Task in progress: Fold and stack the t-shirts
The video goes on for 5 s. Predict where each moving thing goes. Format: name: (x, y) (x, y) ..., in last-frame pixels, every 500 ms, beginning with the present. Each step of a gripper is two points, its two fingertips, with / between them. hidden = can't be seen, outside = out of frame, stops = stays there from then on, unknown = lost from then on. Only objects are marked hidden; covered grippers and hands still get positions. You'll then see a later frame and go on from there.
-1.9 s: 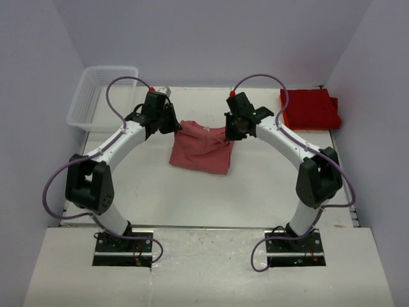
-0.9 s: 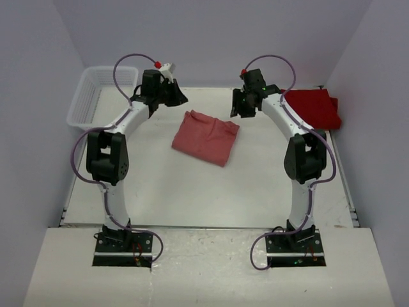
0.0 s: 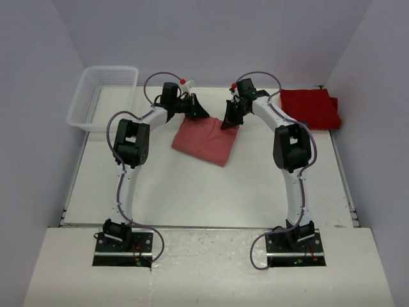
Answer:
pink folded t-shirt: (205, 138) (205, 138) (206, 137) (204, 134) (203, 132) (203, 132) (202, 132) (202, 137) (205, 150) (206, 155) (206, 155)
robot's left gripper: (209, 116)/(209, 116) (202, 116)/(202, 116) (195, 114)/(195, 114) (188, 111)/(188, 111) (187, 85)/(188, 85) (214, 119)/(214, 119) (202, 131)/(202, 131) (201, 137)/(201, 137) (206, 152)/(206, 152) stops
robot's right gripper: (222, 128)/(222, 128) (232, 130)/(232, 130) (235, 130)/(236, 130) (246, 123)/(247, 124) (232, 119)/(243, 126) (230, 124)/(241, 132) (229, 129)/(241, 138) (226, 138)/(239, 146) (229, 150)/(242, 158) (224, 157)/(237, 164) (226, 158)/(239, 165)

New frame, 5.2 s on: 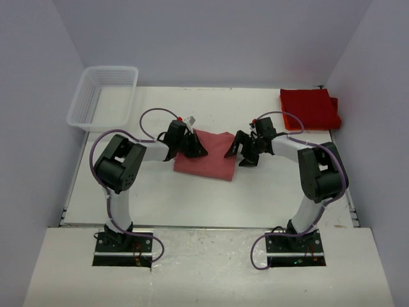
pink folded t-shirt: (206, 155) (206, 156) (206, 156) (205, 157) (211, 153) (224, 132) (252, 116) (269, 106) (276, 100) (282, 94) (287, 92)
robot's left gripper: (207, 154)/(207, 154) (208, 155)/(208, 155) (208, 156)/(208, 156) (208, 157)/(208, 157) (201, 148)/(202, 148) (196, 164)/(197, 164) (196, 171)/(197, 171) (197, 174)/(198, 174) stops
robot's right gripper: (226, 157)/(239, 165) (217, 157)/(229, 165) (217, 160)/(224, 165) (220, 164)/(221, 165) (227, 156)/(228, 156) (240, 130)/(241, 129) (262, 111)/(264, 111) (280, 101)/(281, 101) (291, 90)/(292, 90) (295, 88)/(296, 87) (305, 85)/(306, 85)

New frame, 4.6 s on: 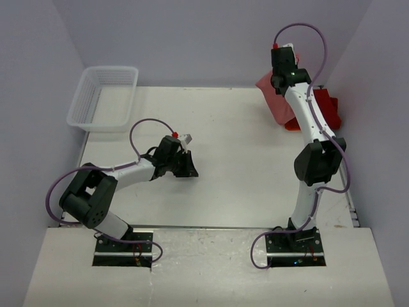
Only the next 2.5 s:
pink folded t-shirt: (284, 93) (289, 92) (293, 93) (298, 98) (303, 102) (307, 106)
robot's left gripper: (197, 175)/(198, 175) (197, 175)/(198, 175) (197, 175)/(198, 175) (195, 179)/(196, 179) (195, 183)/(196, 183) (194, 186)/(196, 186)
robot's right gripper: (296, 87)/(297, 87) (304, 86)/(306, 86) (306, 88)/(307, 88) (311, 93)/(313, 93) (320, 99)/(321, 99) (321, 104)/(323, 104)

